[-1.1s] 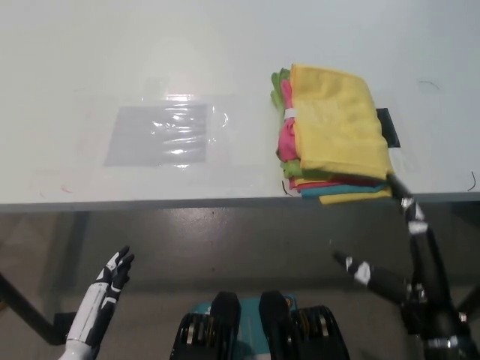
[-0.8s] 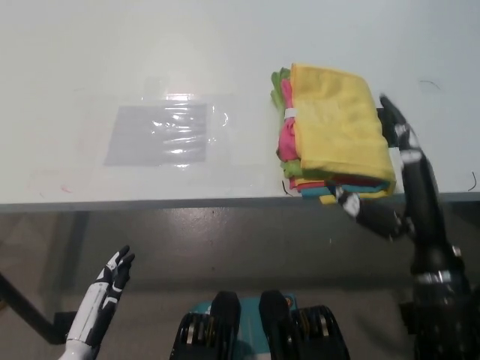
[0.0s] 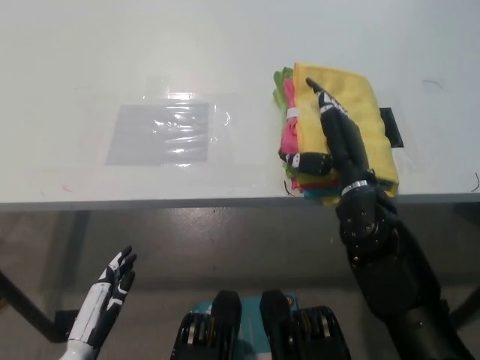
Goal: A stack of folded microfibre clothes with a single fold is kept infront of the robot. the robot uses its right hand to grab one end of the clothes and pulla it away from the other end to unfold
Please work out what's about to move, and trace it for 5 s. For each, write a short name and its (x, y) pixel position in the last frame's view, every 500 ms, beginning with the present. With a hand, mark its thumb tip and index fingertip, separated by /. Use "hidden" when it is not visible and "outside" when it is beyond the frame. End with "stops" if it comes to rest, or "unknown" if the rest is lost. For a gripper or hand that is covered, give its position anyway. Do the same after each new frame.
stack of colourful microfibre cloths: (336, 133) (339, 133) (339, 137) (342, 137) (361, 137) (384, 141) stops
left robot hand: (133, 272)/(130, 246) (133, 271)/(131, 245) (136, 270)/(130, 245) (137, 268)/(131, 243) (137, 273)/(130, 248) (133, 285)/(124, 259) (130, 290)/(120, 265) (133, 286)/(122, 261) (136, 277)/(124, 251) (132, 266)/(127, 242) (138, 263)/(130, 236)
right robot hand: (280, 152)/(307, 79) (305, 161)/(337, 95) (321, 133)/(338, 112) (340, 120)/(363, 88) (428, 133)/(454, 110) outside outside outside (311, 253)/(378, 176) (307, 278)/(348, 206) (315, 285)/(353, 216)

